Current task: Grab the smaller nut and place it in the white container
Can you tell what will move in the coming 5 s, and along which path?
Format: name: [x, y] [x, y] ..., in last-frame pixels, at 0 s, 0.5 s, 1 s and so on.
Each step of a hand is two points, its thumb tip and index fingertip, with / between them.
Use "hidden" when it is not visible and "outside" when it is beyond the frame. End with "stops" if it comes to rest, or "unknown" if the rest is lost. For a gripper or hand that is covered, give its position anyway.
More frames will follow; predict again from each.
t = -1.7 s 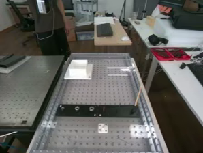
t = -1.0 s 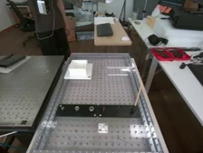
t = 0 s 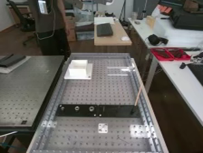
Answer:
five-fingered robot hand: [81, 8]/[105, 0] [80, 11]/[107, 1] [79, 14]/[109, 3] [77, 18]/[110, 6] [76, 26]/[110, 14] [70, 41]/[101, 29] [61, 60]/[86, 47] [52, 78]/[72, 66] [50, 93]/[67, 80] [51, 100]/[67, 87] [52, 103]/[67, 90]
human hand in black glove on the left: outside outside outside outside outside outside outside [52, 13]/[58, 15] [48, 20]/[54, 21] [48, 24]/[55, 24] [48, 26]/[55, 26]
bare human hand on the right: [66, 32]/[68, 36] [66, 32]/[68, 35] [67, 31]/[68, 35] outside outside outside outside [55, 35]/[56, 39] [53, 36]/[55, 40] stops

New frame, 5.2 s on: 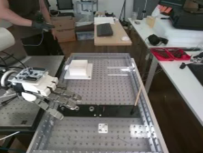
five-fingered robot hand: [52, 103]/[67, 91] [54, 105]/[67, 93] [56, 108]/[68, 98] [57, 109]/[67, 101] [58, 109]/[67, 103] [59, 109]/[67, 104] [60, 109]/[67, 105] [60, 109]/[66, 106] [60, 109]/[65, 107] stops
human hand in black glove on the left: [48, 26]/[55, 27] [48, 28]/[55, 28] [47, 30]/[54, 30] [47, 31]/[53, 31] [47, 32]/[53, 32] [47, 32]/[53, 33] [47, 33]/[52, 34] [47, 34]/[52, 34] stops

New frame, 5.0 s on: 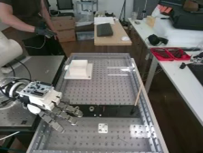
five-fingered robot hand: [61, 109]/[65, 108] [61, 109]/[65, 108] [61, 109]/[65, 108] [62, 106]/[65, 104] [64, 89]/[68, 88] [66, 77]/[69, 75] [67, 67]/[71, 65] [69, 64]/[74, 62] [71, 65]/[80, 63] [74, 67]/[86, 65] [75, 51]/[95, 43]
human hand in black glove on the left: [48, 35]/[51, 35] [48, 34]/[51, 35] [48, 34]/[51, 34] [48, 31]/[51, 32] [50, 24]/[54, 24] [51, 20]/[56, 19] [53, 17]/[57, 16] [54, 16]/[59, 15] [54, 15]/[60, 14] [55, 15]/[62, 14] outside
bare human hand on the right: [54, 36]/[56, 40] [54, 36]/[56, 40] [54, 36]/[56, 39] [54, 36]/[56, 39] [54, 35]/[56, 39] outside outside outside outside [62, 35]/[67, 38] [91, 29]/[97, 27]

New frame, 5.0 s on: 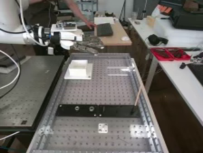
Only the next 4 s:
five-fingered robot hand: [75, 51]/[95, 43] [68, 28]/[101, 17] [70, 27]/[105, 15] [73, 29]/[108, 17] [73, 29]/[109, 17] [72, 28]/[108, 17] [71, 27]/[107, 16] [68, 29]/[103, 17] [68, 34]/[101, 22]
bare human hand on the right: [91, 29]/[97, 27] [97, 31]/[104, 31] [97, 31]/[104, 30] [97, 31]/[104, 30] [97, 31]/[104, 29] outside outside outside outside

